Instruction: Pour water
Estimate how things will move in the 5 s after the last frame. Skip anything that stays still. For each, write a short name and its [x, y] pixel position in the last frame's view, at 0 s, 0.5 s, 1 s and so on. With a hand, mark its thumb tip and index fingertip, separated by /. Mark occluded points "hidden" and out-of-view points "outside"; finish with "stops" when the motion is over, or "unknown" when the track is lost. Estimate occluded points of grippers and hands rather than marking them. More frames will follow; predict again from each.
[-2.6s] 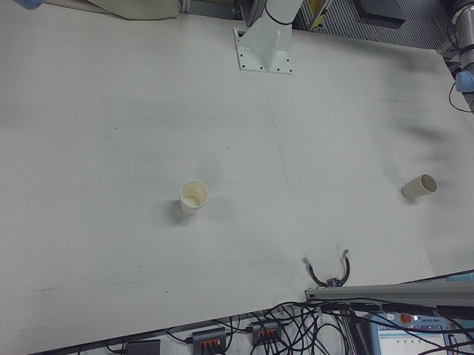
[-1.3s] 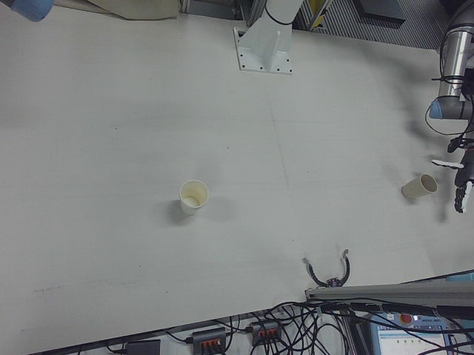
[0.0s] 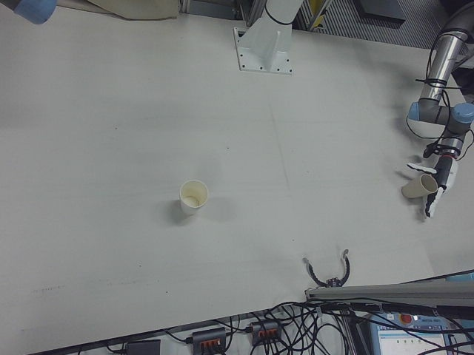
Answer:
beige paper cup: [419, 186] [425, 183] [431, 179] [436, 175] [444, 170] [452, 166] [459, 163] [466, 161] [473, 158] [473, 155] [473, 152]
right robot hand: [407, 164]/[431, 215] [412, 168]/[428, 204] [416, 171]/[425, 193] [421, 173]/[424, 183] [428, 168]/[433, 178] [435, 164]/[442, 173] [444, 159]/[450, 170] [456, 156]/[458, 169] [464, 152]/[467, 165] [465, 150]/[468, 162] [465, 147]/[470, 158]

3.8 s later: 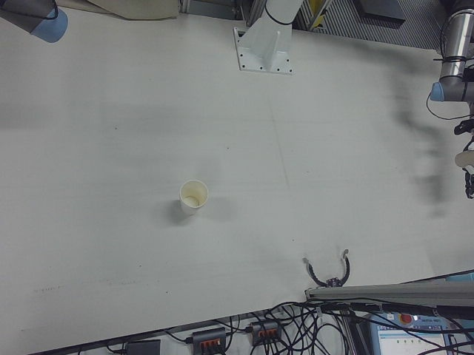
beige paper cup: [473, 159] [473, 156] stops
left robot hand: outside outside outside [56, 153]/[0, 229] [100, 163]/[56, 231] [151, 175]/[120, 233] [188, 183]/[167, 235] [189, 183]/[169, 234] [189, 181]/[169, 232] [189, 179]/[169, 230] [193, 178]/[176, 226]
right robot hand: [464, 153]/[466, 166] [465, 150]/[468, 163] [465, 148]/[470, 159] [465, 145]/[472, 156] [465, 145]/[472, 155] [465, 145]/[472, 155] [465, 145]/[471, 155] [463, 146]/[470, 156] stops

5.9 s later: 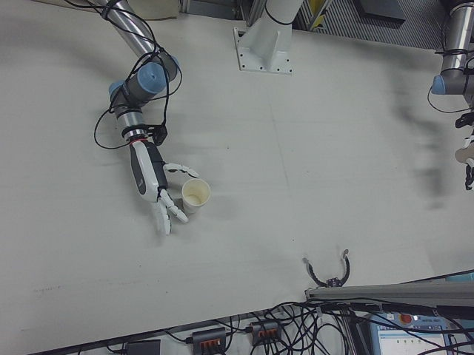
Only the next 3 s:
white paper cup: [196, 195] [196, 195] [195, 195] [195, 192] [195, 189] [196, 186] [197, 181]
left robot hand: [199, 176]/[187, 221] [205, 179]/[194, 223] [207, 180]/[199, 220] [208, 178]/[199, 211] [209, 176]/[200, 204] [212, 176]/[202, 201] [216, 170]/[203, 196]

